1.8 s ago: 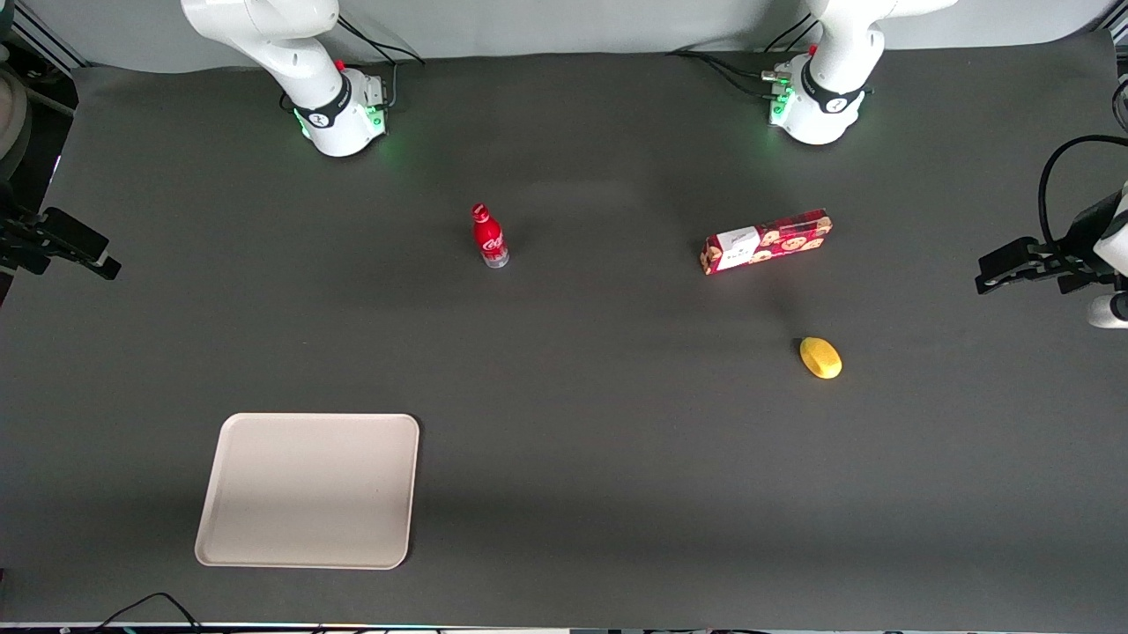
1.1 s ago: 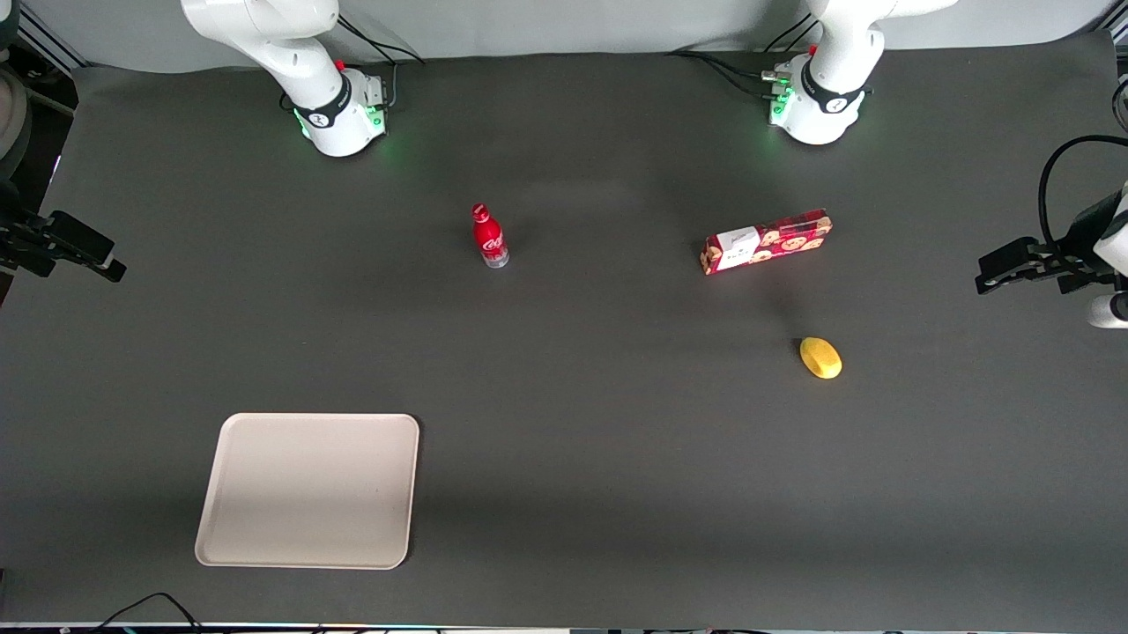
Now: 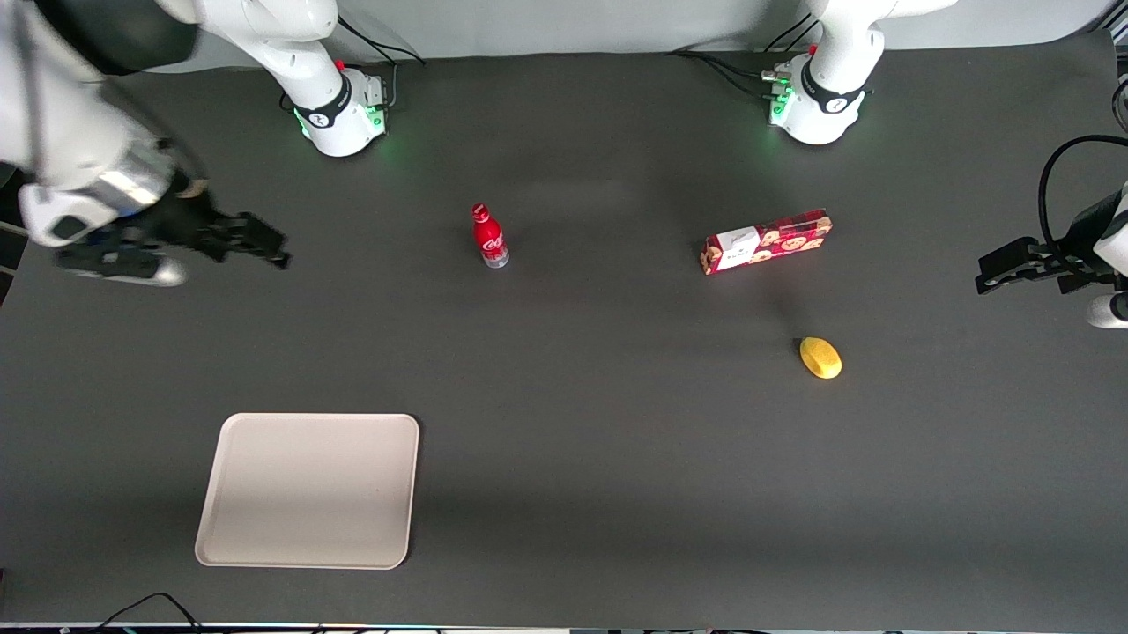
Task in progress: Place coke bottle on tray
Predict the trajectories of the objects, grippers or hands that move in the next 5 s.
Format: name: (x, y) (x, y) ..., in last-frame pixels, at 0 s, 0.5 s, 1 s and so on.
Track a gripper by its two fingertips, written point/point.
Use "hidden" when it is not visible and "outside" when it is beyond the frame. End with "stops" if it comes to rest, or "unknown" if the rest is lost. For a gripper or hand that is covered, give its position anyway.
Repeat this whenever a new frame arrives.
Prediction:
red coke bottle: (490, 238) (490, 238) (490, 238) (490, 238) (490, 238) (490, 238) (490, 238) (492, 238) (494, 239) (496, 245) (463, 233)
gripper: (229, 257)/(286, 264) (387, 231)/(439, 236) (456, 196)/(504, 200) (446, 202)/(493, 206) (448, 218)/(495, 222) (453, 218)/(499, 222) (461, 220)/(506, 223) (467, 222)/(503, 225) (476, 228)/(490, 230) (478, 234)/(492, 236) (440, 224)/(457, 228)

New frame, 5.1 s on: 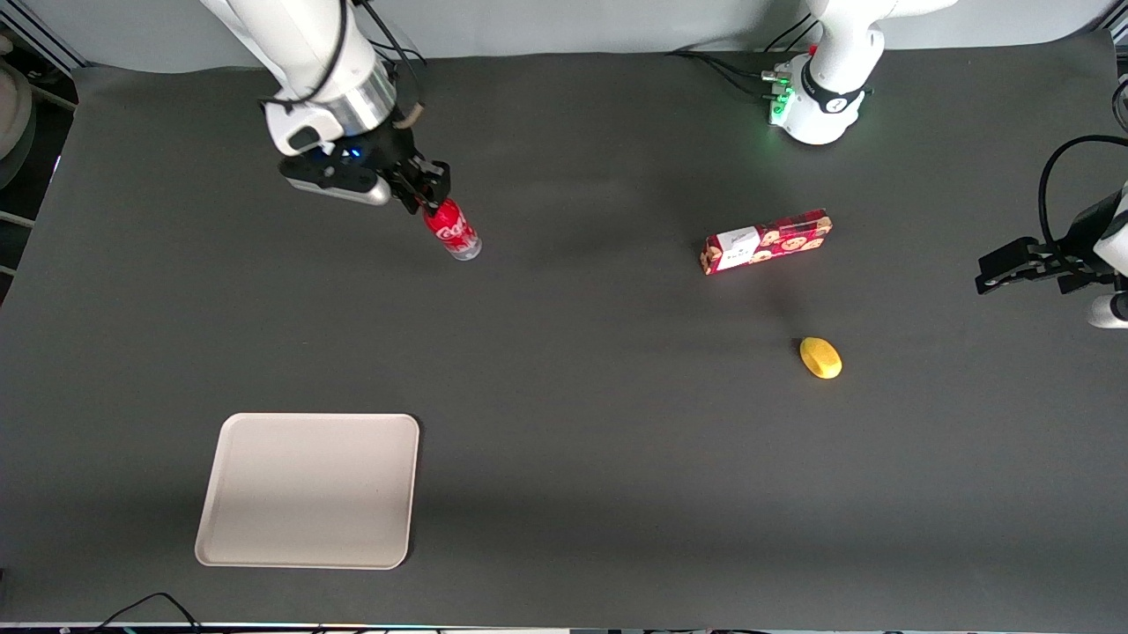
red coke bottle: (449, 227) (380, 250) (314, 304) (249, 360) (194, 413) (207, 448) (214, 462) stops
gripper: (422, 212)/(439, 216) (350, 235)/(368, 239) (194, 289)/(213, 292) (142, 369)/(159, 372) (153, 418)/(170, 420) (168, 455)/(185, 457) (174, 469)/(190, 471) (175, 470)/(195, 472) (155, 467)/(203, 473) (128, 465)/(179, 472) (60, 392)/(119, 404)

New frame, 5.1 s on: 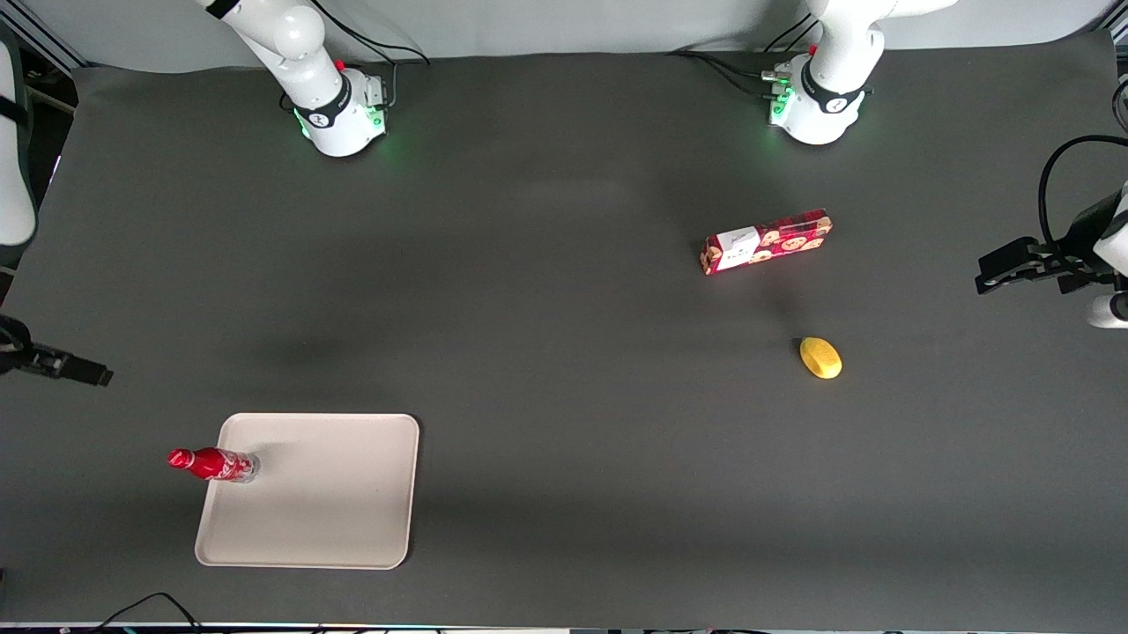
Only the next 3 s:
gripper: (50, 367)/(108, 382) (70, 278)/(123, 294) (99, 241)/(150, 254) (146, 269)/(198, 278) (141, 307)/(194, 315) (140, 313)/(198, 318) (166, 321)/(224, 324)

